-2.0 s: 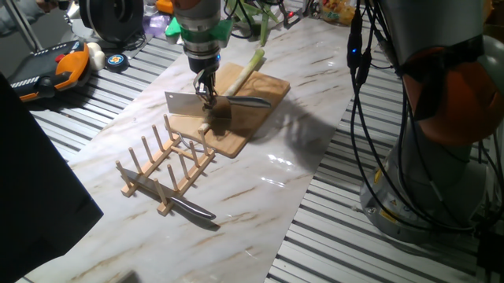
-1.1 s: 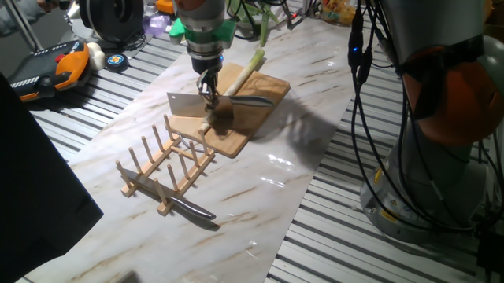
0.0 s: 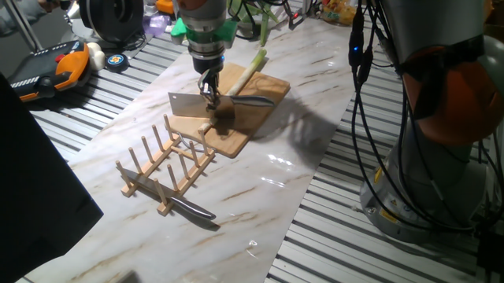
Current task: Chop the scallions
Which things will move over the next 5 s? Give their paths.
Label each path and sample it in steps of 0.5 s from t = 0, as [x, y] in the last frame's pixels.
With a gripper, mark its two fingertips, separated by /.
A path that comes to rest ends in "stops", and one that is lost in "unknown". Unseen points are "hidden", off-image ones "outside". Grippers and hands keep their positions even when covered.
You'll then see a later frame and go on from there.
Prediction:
steel cleaver: [216, 105] [216, 105] [214, 104] [212, 105] [214, 99] [216, 94] stops
gripper: [213, 108]/[214, 107] [213, 108]/[213, 107] [211, 107]/[211, 107] [210, 107]/[210, 106] [213, 99]/[213, 99] stops

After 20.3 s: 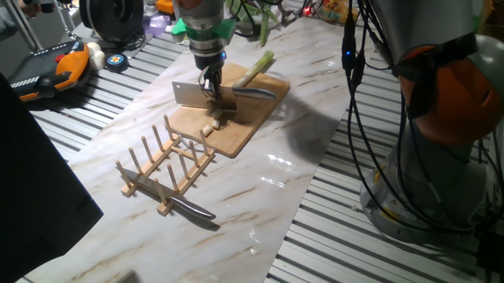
gripper: [217, 104]/[217, 103] [216, 104]/[217, 103] [216, 104]/[216, 103] [215, 105]/[216, 103] [215, 104]/[216, 103] [214, 103]/[215, 101] [212, 100]/[213, 98] [211, 98]/[212, 96] [209, 97]/[210, 95] [209, 94]/[209, 94] [210, 93]/[210, 92]

